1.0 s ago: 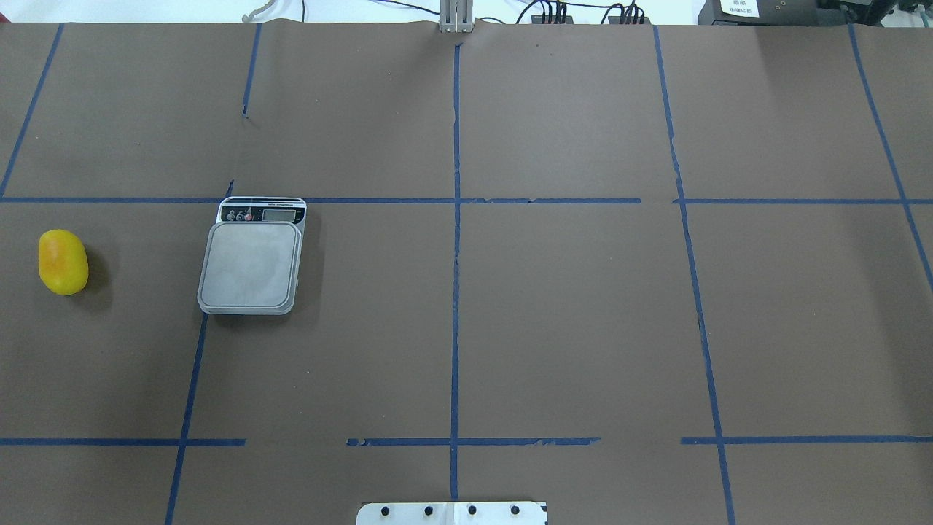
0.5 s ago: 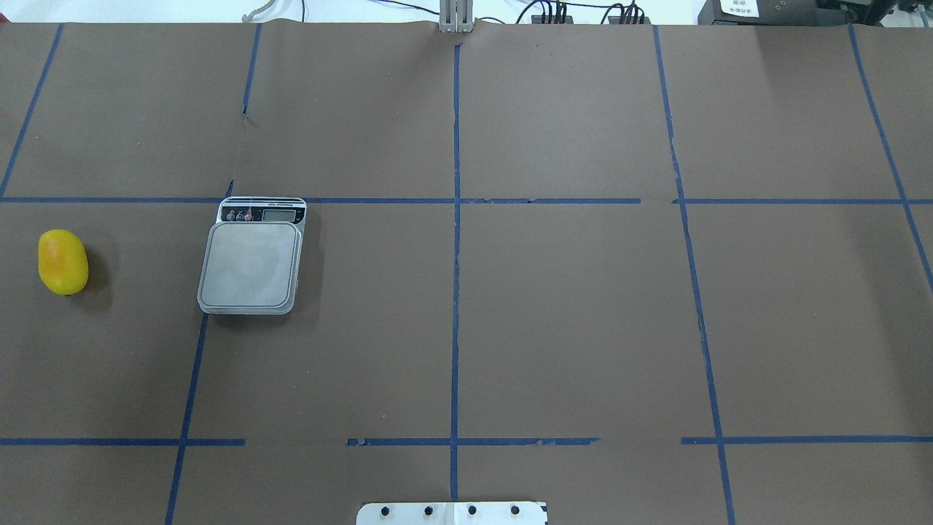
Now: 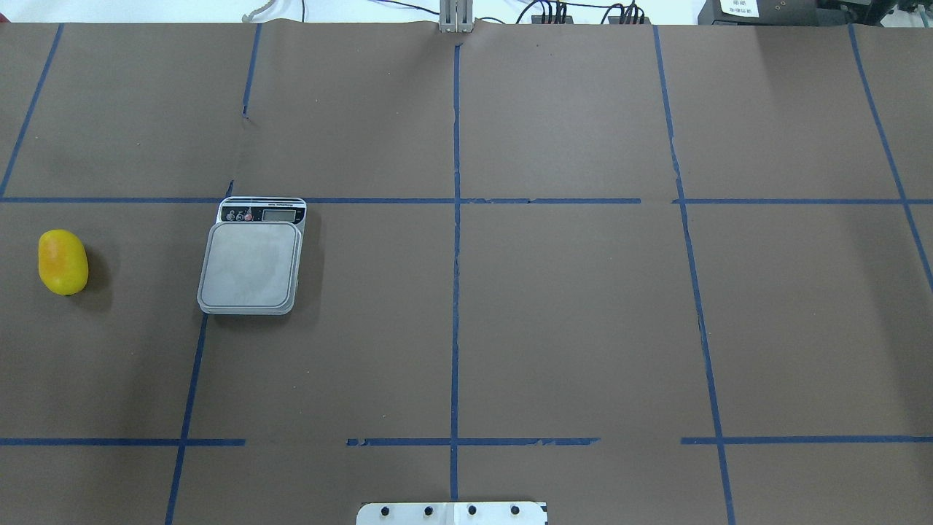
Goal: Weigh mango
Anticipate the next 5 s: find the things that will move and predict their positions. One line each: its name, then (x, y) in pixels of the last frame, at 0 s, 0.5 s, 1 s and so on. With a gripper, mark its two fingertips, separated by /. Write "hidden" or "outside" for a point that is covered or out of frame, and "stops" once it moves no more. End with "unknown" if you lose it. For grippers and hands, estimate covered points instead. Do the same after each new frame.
yellow mango: (63, 261) (63, 261) (63, 261) (63, 261) (109, 244) (155, 227) (194, 219) (215, 238) (237, 256) stops
robot's left gripper: outside outside outside/(49, 231) (28, 258)/(84, 252) (37, 262)/(91, 257) (87, 240)/(125, 234) (203, 236)/(239, 226) (226, 263)/(262, 253) (220, 267)/(257, 257) (208, 255)/(261, 241) (141, 199)/(197, 191)

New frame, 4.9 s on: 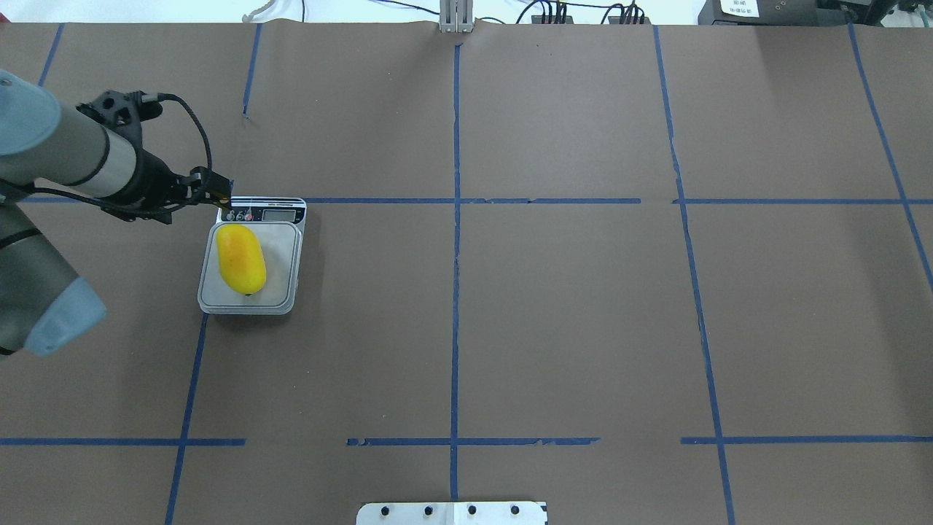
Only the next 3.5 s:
robot's left gripper: (164, 213)/(220, 203) outside/(32, 149) outside outside outside outside outside outside

